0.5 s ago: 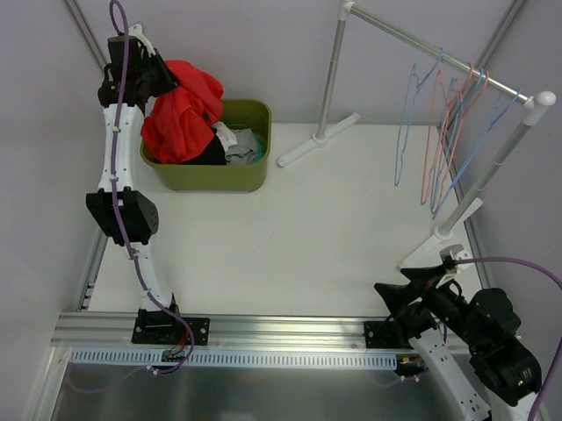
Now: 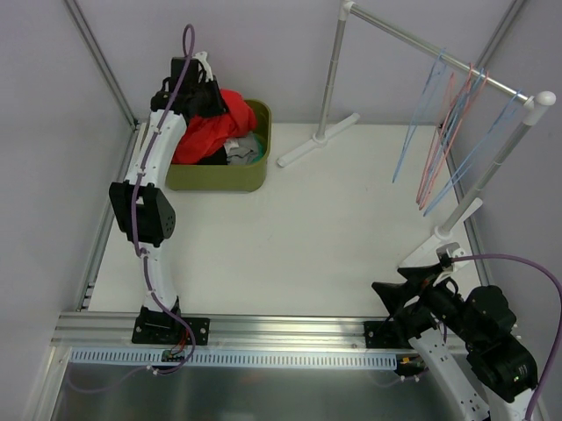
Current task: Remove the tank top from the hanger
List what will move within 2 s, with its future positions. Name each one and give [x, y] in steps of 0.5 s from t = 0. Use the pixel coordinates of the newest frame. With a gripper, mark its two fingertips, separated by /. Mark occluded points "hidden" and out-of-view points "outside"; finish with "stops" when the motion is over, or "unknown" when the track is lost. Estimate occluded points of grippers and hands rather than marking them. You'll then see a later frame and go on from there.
robot's left gripper: [224, 109]/[226, 109] [222, 144]/[231, 141] [153, 120]/[187, 107] [144, 225]/[179, 220] [155, 229]/[188, 225]
robot's right gripper: [374, 283]/[399, 269] [376, 284]/[400, 270] [389, 273]/[416, 261] [404, 234]/[442, 234] [416, 242]/[455, 242]

